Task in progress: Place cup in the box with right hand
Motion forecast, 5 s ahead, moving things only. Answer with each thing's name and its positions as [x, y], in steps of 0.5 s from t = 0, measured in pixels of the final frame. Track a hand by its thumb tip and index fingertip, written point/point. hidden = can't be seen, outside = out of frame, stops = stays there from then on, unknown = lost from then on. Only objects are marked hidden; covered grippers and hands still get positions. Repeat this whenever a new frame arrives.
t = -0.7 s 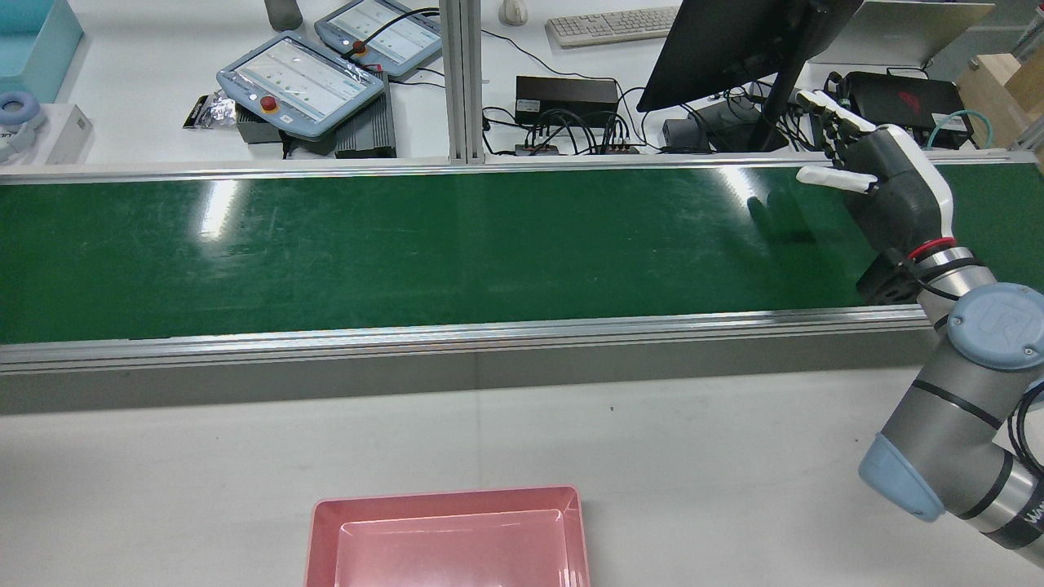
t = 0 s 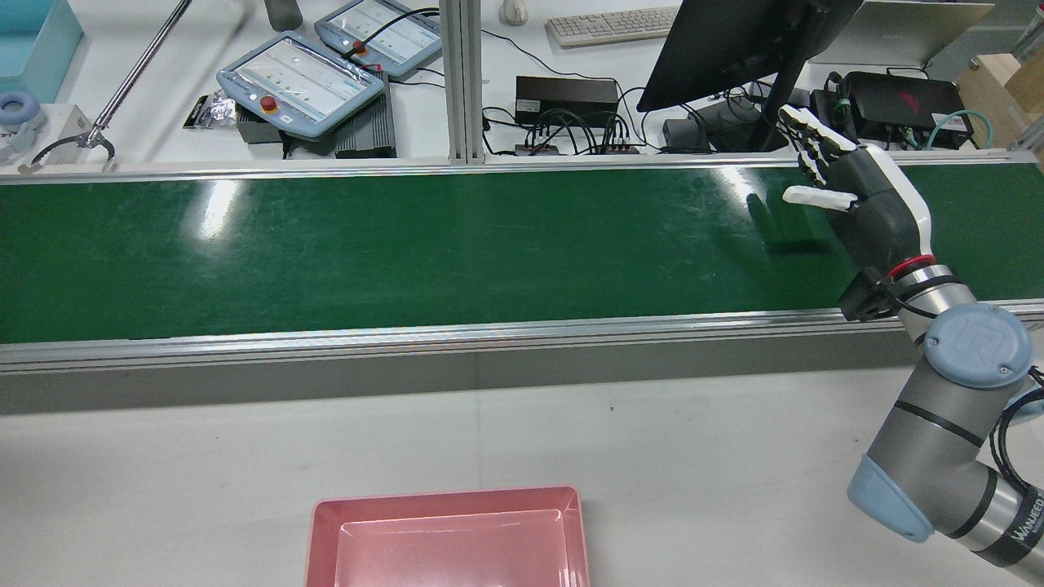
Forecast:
blue plastic cup: hidden hidden hidden [219, 207] [302, 205] [395, 202] [489, 199] [581, 196] [671, 193] [745, 185] [785, 195]
right robot hand: [786, 194]/[783, 109] [787, 198]/[782, 114] [788, 202]/[782, 120] [789, 207]/[781, 125] [786, 203]/[780, 121] [783, 197]/[779, 116] [780, 193]/[778, 111] [772, 202]/[769, 121] [765, 208]/[762, 131] [769, 192]/[766, 137] [753, 198]/[748, 157]

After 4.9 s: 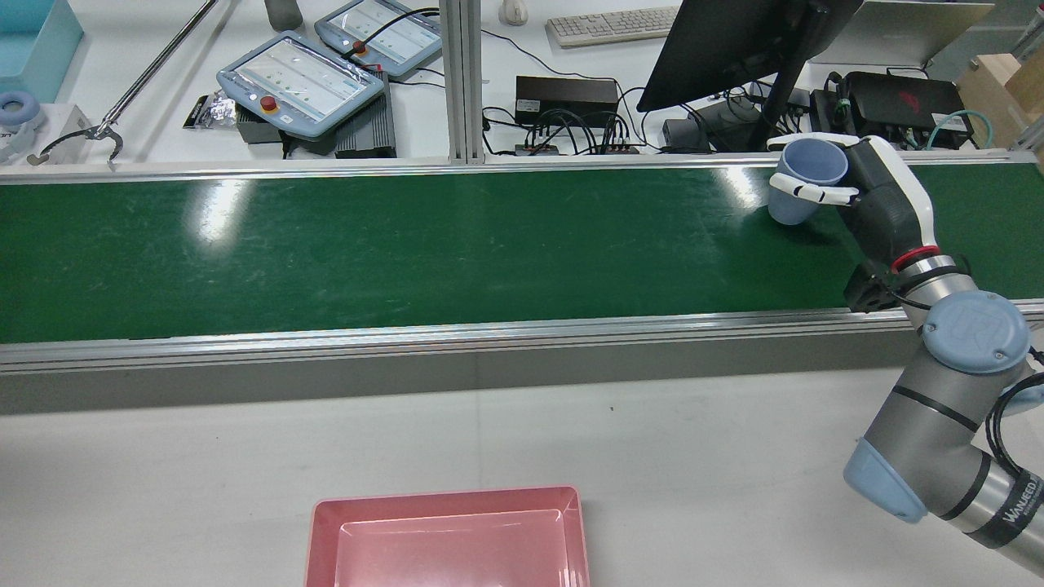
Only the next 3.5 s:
blue plastic cup: [804, 179] [711, 255] [618, 331] [525, 418] [489, 531] [475, 567] [460, 584] [458, 585]
right robot hand: [772, 179]/[768, 142] [681, 267]/[669, 215] [591, 355]/[569, 288] [498, 463]/[470, 369] [487, 575]/[443, 400] [595, 460]/[549, 292] [733, 279]/[694, 149] [900, 151]/[861, 61]

